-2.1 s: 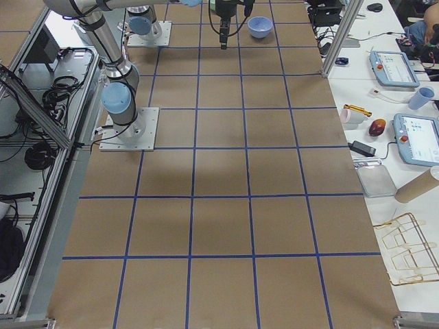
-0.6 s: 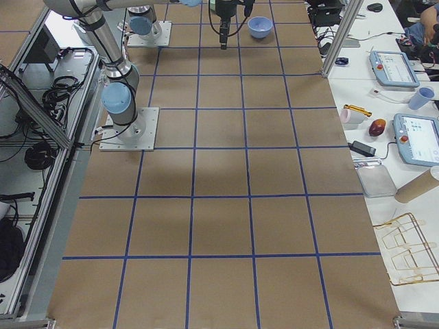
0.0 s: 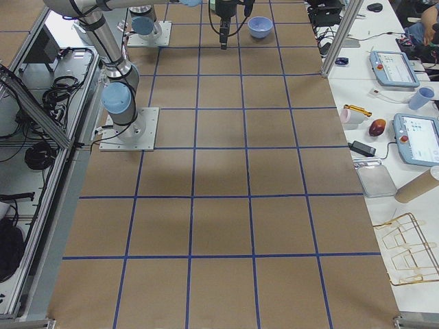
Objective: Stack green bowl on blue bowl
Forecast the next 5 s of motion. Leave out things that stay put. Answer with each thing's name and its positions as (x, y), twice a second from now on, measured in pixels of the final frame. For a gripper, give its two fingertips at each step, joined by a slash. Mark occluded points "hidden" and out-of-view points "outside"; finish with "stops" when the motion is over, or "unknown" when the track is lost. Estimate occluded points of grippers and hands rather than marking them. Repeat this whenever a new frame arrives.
robot's left gripper: outside outside outside outside outside outside outside/(217, 3) (217, 1)/(217, 4) (217, 1)/(217, 5) (216, 3)/(216, 6) (216, 5)/(216, 8)

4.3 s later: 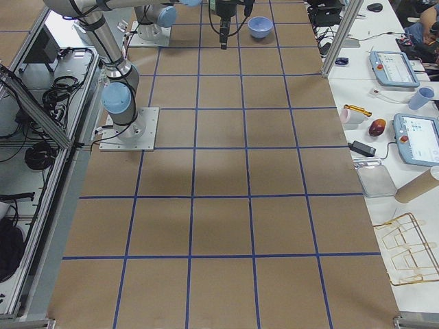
green bowl: (222, 4) (222, 4) (222, 4) (222, 4) (222, 3) hidden hidden hidden hidden (264, 12) (263, 13)
robot's left gripper: (216, 2)/(216, 5) (216, 4)/(216, 7) (216, 7)/(216, 8) (215, 7)/(215, 8) (215, 6)/(215, 7) (217, 4)/(216, 4) outside outside (251, 4)/(251, 5) (259, 12)/(259, 12) (259, 17)/(259, 17)

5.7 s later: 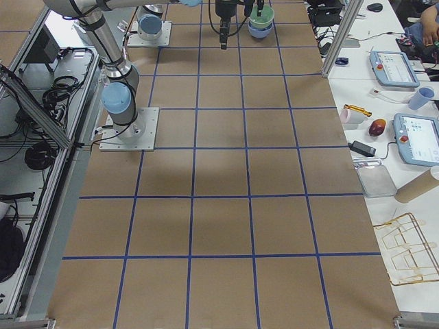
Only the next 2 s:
robot's left gripper: (256, 18)/(256, 19) (254, 13)/(256, 16) outside/(251, 6) outside outside

